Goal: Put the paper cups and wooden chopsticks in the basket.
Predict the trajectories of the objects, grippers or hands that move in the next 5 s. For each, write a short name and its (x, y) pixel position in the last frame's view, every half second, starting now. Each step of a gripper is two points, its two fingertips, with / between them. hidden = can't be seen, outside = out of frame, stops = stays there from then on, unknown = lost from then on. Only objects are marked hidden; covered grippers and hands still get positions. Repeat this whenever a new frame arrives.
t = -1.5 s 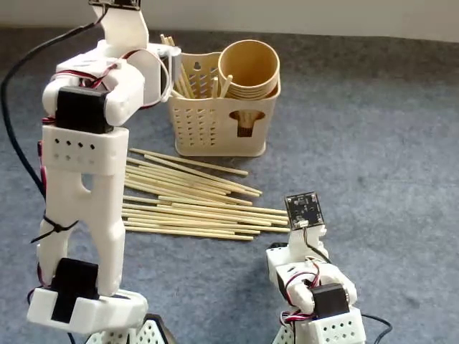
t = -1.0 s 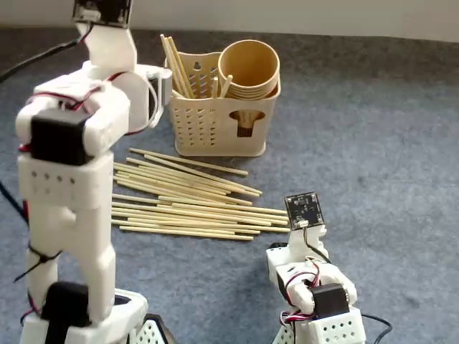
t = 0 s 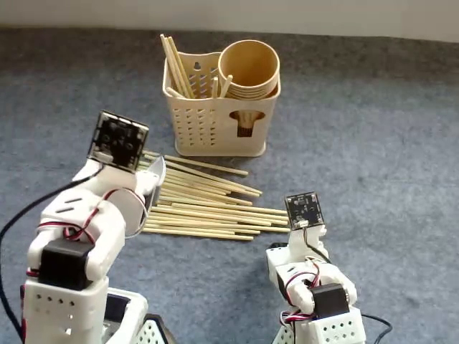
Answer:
wooden chopstick: (224, 225) (224, 225) (224, 225) (224, 225) (224, 225) (224, 223) (224, 221) (224, 219) (224, 219) (224, 215) (224, 209)
left gripper: (139, 156)/(162, 159) (149, 184)/(165, 193) (159, 213)/(169, 226) (163, 221)/(170, 237) (170, 223)/(177, 239) (177, 221)/(182, 235) (174, 218)/(179, 232) (168, 215)/(175, 230) (172, 223)/(178, 239) (179, 228)/(183, 242) (181, 229)/(183, 235)

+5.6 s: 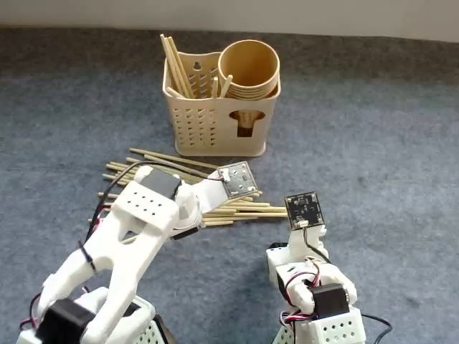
wooden chopstick: (182, 220) (173, 202) (164, 177) (158, 139) (153, 96) (149, 47) (165, 39) (180, 62) (186, 97) (188, 105) (188, 105)
left gripper: (177, 219)/(180, 223) (168, 201)/(170, 206) (160, 176)/(163, 180) (154, 139)/(159, 142) (149, 98)/(157, 100) (144, 42)/(155, 44) (160, 35)/(170, 35) (171, 41)/(186, 42) (162, 58)/(184, 60) (148, 101)/(169, 107) (148, 156)/(165, 168)

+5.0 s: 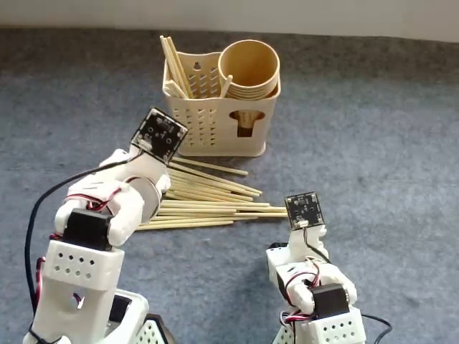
left gripper: (148, 156)/(165, 168) (148, 181)/(164, 194) (146, 194)/(161, 208) (142, 205)/(156, 219) (144, 215)/(155, 231) (149, 218)/(156, 235) (154, 216)/(159, 233) (158, 214)/(163, 228) (159, 216)/(162, 226) (157, 217)/(160, 228) (155, 215)/(160, 230)

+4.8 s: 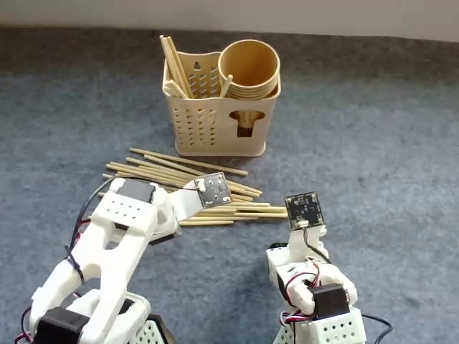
wooden chopstick: (223, 214) (223, 214) (223, 213) (222, 213) (221, 226) (221, 226) (221, 226) (221, 226) (213, 226) (204, 235) (202, 242)
left gripper: (155, 216)/(159, 229) (156, 214)/(160, 230) (159, 212)/(164, 228) (164, 210)/(168, 221) (167, 216)/(170, 224) (166, 214)/(169, 225) (166, 211)/(171, 226) (172, 211)/(177, 226) (165, 224)/(169, 236) (153, 229)/(158, 242) (164, 228)/(170, 244)

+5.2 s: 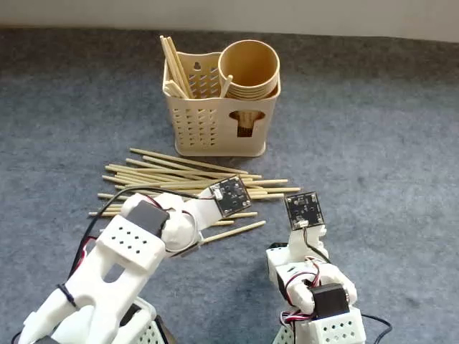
wooden chopstick: (202, 242) (202, 242) (199, 238) (197, 234) (195, 230) (192, 231) (190, 219) (189, 207) (180, 156) (166, 80) (167, 38)
left gripper: (174, 228)/(181, 244) (184, 227)/(193, 243) (187, 227)/(195, 240) (190, 227)/(196, 237) (194, 227)/(198, 234) (187, 231)/(191, 235) (185, 219)/(188, 223) (182, 208)/(186, 212) (174, 158)/(179, 161) (161, 81)/(170, 83) (162, 34)/(172, 35)

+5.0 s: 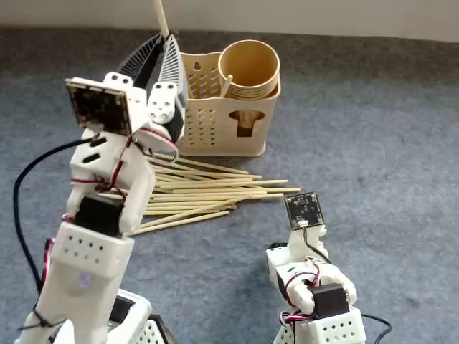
wooden chopstick: (167, 38) (179, 40) (203, 62) (207, 78) stops
left gripper: (162, 34)/(172, 35) (175, 37)/(184, 39) (174, 51)/(192, 53) (166, 70)/(186, 74) (161, 130)/(178, 140) (173, 179)/(184, 193) (187, 190)/(196, 204) (190, 192)/(199, 204) (194, 193)/(200, 204) (193, 197)/(199, 205) (194, 198)/(199, 204)

